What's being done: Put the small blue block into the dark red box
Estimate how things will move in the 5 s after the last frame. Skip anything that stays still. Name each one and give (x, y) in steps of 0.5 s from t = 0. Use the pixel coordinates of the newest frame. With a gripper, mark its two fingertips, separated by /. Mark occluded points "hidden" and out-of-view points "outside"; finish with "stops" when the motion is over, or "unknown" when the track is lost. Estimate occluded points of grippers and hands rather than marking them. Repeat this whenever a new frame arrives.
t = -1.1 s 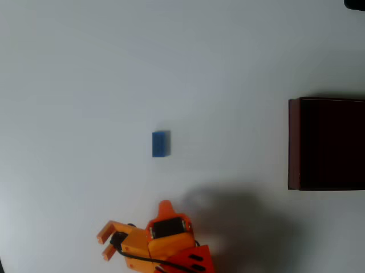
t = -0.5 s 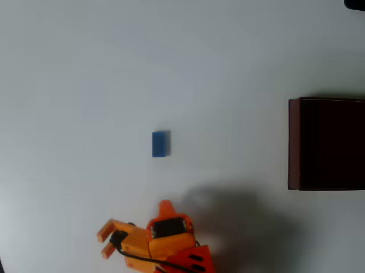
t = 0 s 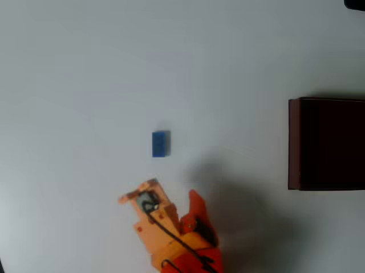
small blue block: (160, 144) (160, 144) (160, 144) (160, 144) hidden hidden hidden hidden hidden hidden (318, 137)
gripper: (171, 205)/(187, 195) (154, 202)/(178, 203) (152, 193)/(177, 196) (145, 171)/(171, 174) (147, 160)/(172, 162) (148, 148)/(168, 149) (183, 144)/(190, 143) (314, 150)/(321, 148) (318, 151)/(337, 143) (224, 169)/(229, 160) (155, 206)/(154, 204)

